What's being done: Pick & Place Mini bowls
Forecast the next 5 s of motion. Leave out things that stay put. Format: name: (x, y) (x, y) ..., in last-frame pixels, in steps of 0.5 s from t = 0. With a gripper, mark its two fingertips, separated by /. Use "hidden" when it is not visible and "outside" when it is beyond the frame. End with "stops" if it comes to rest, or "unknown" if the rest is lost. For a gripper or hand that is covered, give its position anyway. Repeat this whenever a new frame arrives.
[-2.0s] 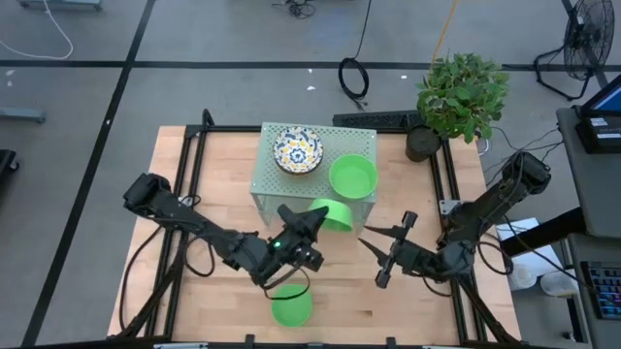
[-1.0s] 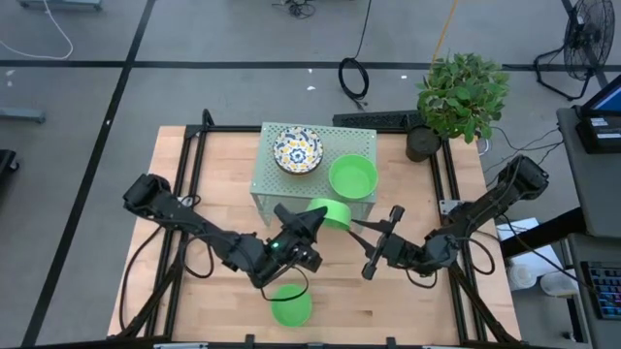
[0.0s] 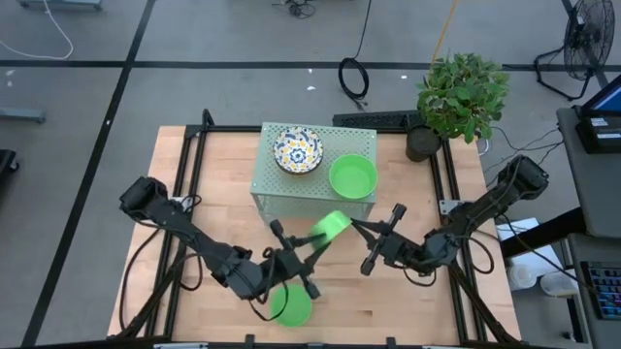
green plastic mini bowl: (330, 229) (330, 233) (330, 227) (341, 174) (359, 157) (359, 166) (358, 170) (359, 173) (356, 167) (352, 158) (348, 149)
green plastic mini bowl: (352, 176) (352, 176) (352, 176) (352, 176) (352, 176) (353, 176) (355, 176) (358, 176) (355, 170) (352, 161) (348, 153)
robot's left gripper: (327, 231)/(331, 238) (339, 249)/(342, 259) (312, 249)/(323, 276) (298, 270)/(308, 298) (300, 268)/(309, 295) (304, 260)/(312, 285) stops
robot's right gripper: (351, 221)/(351, 221) (350, 223)/(350, 222) (352, 227)/(352, 227) (362, 160)/(362, 160) (374, 139)/(374, 139) (372, 143)/(372, 143) (370, 147)/(370, 147) (371, 153)/(373, 147) (356, 165)/(358, 154) (332, 183)/(335, 171) (340, 180)/(341, 172)

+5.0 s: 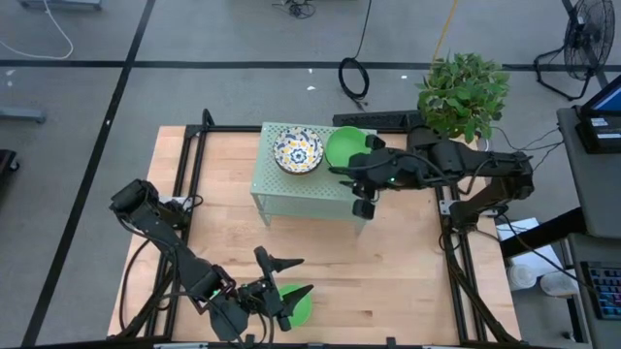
green plastic mini bowl: (348, 149) (348, 149) (348, 149) (343, 149) (344, 151) (351, 153) (353, 157) (354, 161) stops
green plastic mini bowl: (348, 153) (348, 153) (348, 153) (344, 153) (345, 155) (350, 158) (352, 161) (353, 164) stops
robot's left gripper: (305, 259)/(313, 284) (305, 259)/(313, 284) (305, 259)/(313, 284) (305, 259)/(313, 284) (307, 263)/(314, 288) (307, 262)/(314, 287) (307, 261)/(314, 286) (307, 261)/(314, 286) (306, 266)/(312, 291) (292, 289)/(293, 314) (270, 273)/(278, 291)
robot's right gripper: (340, 180)/(341, 172) (337, 172)/(340, 165) (333, 172)/(334, 166) (334, 169)/(334, 169) (336, 172)/(336, 172) (348, 173)/(348, 173) (350, 185)/(350, 185) (346, 186)/(347, 182) (345, 189)/(347, 180) (355, 219)/(354, 209) (355, 219)/(354, 209)

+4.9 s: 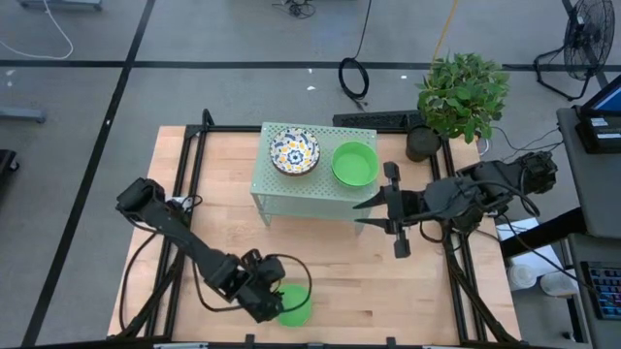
green plastic mini bowl: (291, 304) (291, 304) (291, 304) (288, 304) (288, 307) (293, 311) (301, 269) (310, 194) (315, 161) (317, 155) (323, 149)
robot's left gripper: (275, 272)/(283, 292) (266, 282)/(274, 300) (267, 282)/(275, 299) (269, 285)/(276, 300) (271, 297)/(271, 297) (285, 295)/(285, 295) (289, 231)/(289, 231) (297, 162)/(297, 162) (300, 149)/(300, 149) (302, 149)/(302, 149) (301, 155)/(304, 158)
robot's right gripper: (355, 219)/(354, 209) (355, 219)/(354, 209) (355, 219)/(354, 209) (354, 218)/(354, 209) (351, 221)/(350, 212) (352, 220)/(351, 211) (353, 222)/(352, 213) (339, 193)/(342, 181) (336, 182)/(346, 162) (327, 163)/(337, 148) (339, 142)/(339, 142)

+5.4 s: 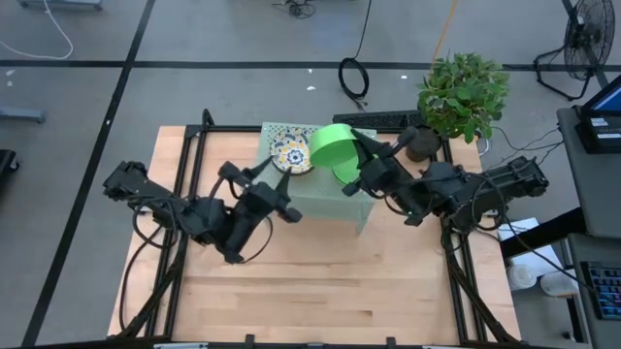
green plastic mini bowl: (333, 145) (344, 143) (355, 140) (362, 142) (362, 150) (362, 158) (358, 163) stops
robot's left gripper: (277, 155)/(291, 166) (313, 250)/(314, 268) (307, 240)/(306, 253) (307, 220)/(307, 232) (305, 225)/(305, 237) (305, 224)/(306, 236) (305, 224)/(306, 236) (297, 224)/(296, 236) (258, 211)/(258, 222) (246, 212)/(244, 221) (243, 220)/(240, 228)
robot's right gripper: (352, 130)/(352, 130) (357, 134)/(357, 134) (365, 123)/(365, 123) (368, 118)/(368, 118) (364, 133)/(364, 133) (366, 141)/(366, 141) (361, 143)/(363, 139) (359, 138)/(362, 129) (399, 173)/(399, 166) (397, 198)/(397, 194) (387, 206)/(387, 206)

